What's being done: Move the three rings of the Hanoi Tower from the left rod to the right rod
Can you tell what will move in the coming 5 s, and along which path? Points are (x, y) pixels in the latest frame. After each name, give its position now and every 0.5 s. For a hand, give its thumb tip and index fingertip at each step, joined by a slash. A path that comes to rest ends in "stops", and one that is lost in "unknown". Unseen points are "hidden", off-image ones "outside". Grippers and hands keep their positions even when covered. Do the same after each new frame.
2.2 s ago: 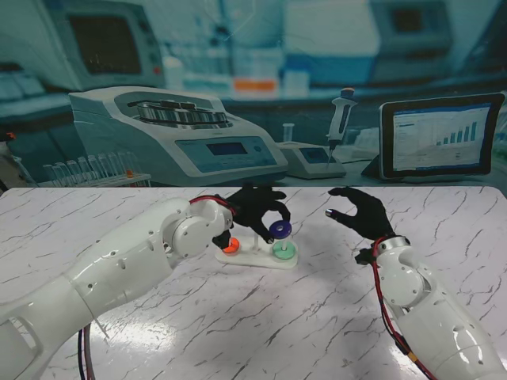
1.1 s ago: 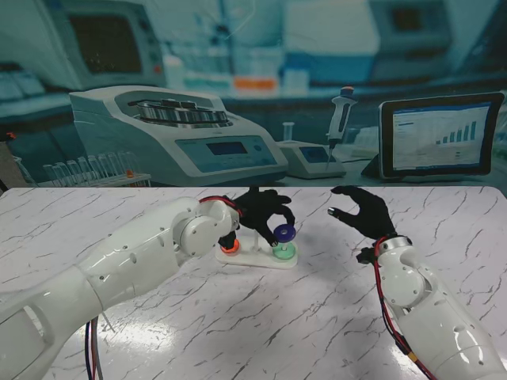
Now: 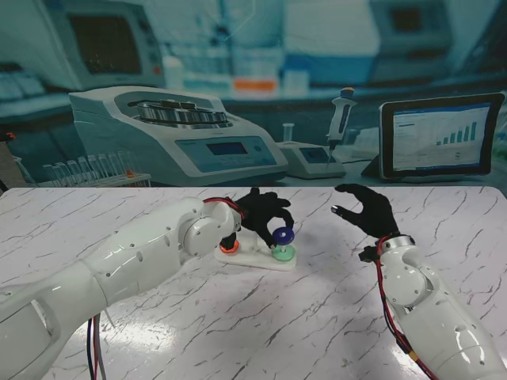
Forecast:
purple ring: (283, 236) (283, 239) (282, 244) (281, 249) stops
left robot hand: (273, 247)/(290, 226) (274, 249)/(297, 220) (272, 238)/(297, 216) (270, 228)/(296, 211) (255, 233)/(275, 213) (236, 240)/(249, 215) (222, 248)/(229, 219) (222, 255)/(229, 227) (224, 260)/(230, 232) stops

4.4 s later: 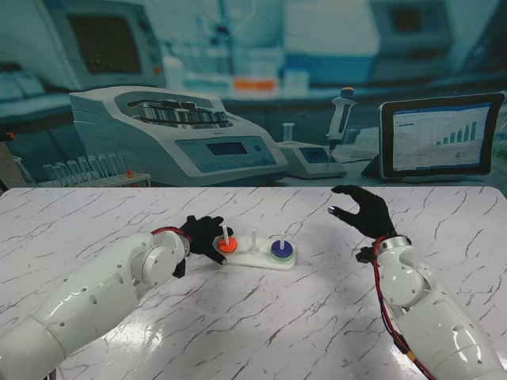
orange ring: (227, 245) (229, 246) (230, 246) (228, 243) (225, 235) (223, 225) (228, 219) (247, 218) (264, 220) (274, 227) (276, 230)
left robot hand: (224, 261)/(231, 234) (225, 259)/(232, 235) (225, 257)/(234, 236) (222, 254)/(231, 234) (218, 246)/(227, 226) (215, 237)/(225, 216) (221, 231)/(232, 209) (239, 230)/(251, 208) (256, 232)/(269, 211) (264, 238)/(279, 218) (267, 241)/(282, 221)

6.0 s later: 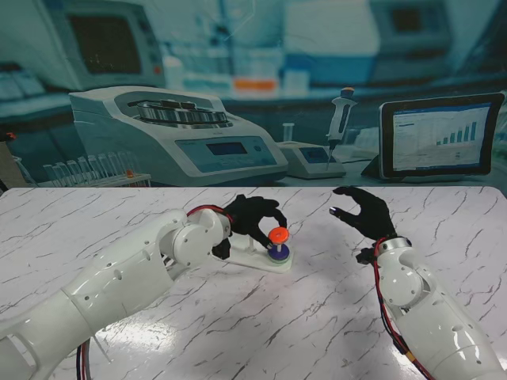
orange ring: (279, 235) (279, 235) (278, 236) (278, 237) (278, 240) (276, 248) stops
left robot hand: (269, 246)/(284, 226) (269, 246)/(284, 226) (269, 246)/(284, 227) (269, 246)/(284, 227) (268, 243)/(286, 224) (261, 232)/(286, 223) (261, 222)/(284, 212) (243, 213)/(254, 199) (225, 203)/(223, 185) (215, 206)/(207, 187) (206, 215)/(197, 196)
right robot hand: (331, 210)/(334, 192) (331, 210)/(334, 192) (331, 210)/(335, 192) (332, 210)/(335, 192) (332, 210)/(335, 192) (332, 210)/(335, 192) (332, 210)/(335, 192) (324, 214)/(326, 195) (315, 218)/(316, 199) (310, 222)/(309, 202) (306, 224)/(305, 204)

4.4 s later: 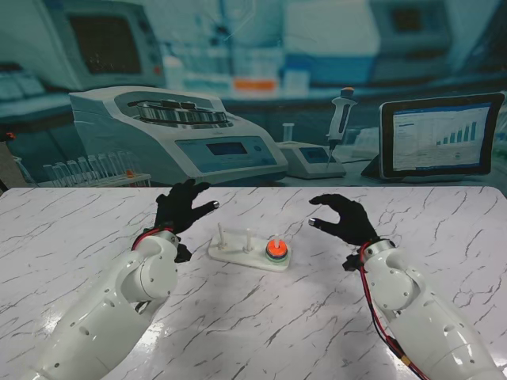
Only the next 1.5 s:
left robot hand: (217, 204)/(209, 185) (207, 214)/(198, 196) (204, 218)/(194, 199) (204, 218)/(194, 199)

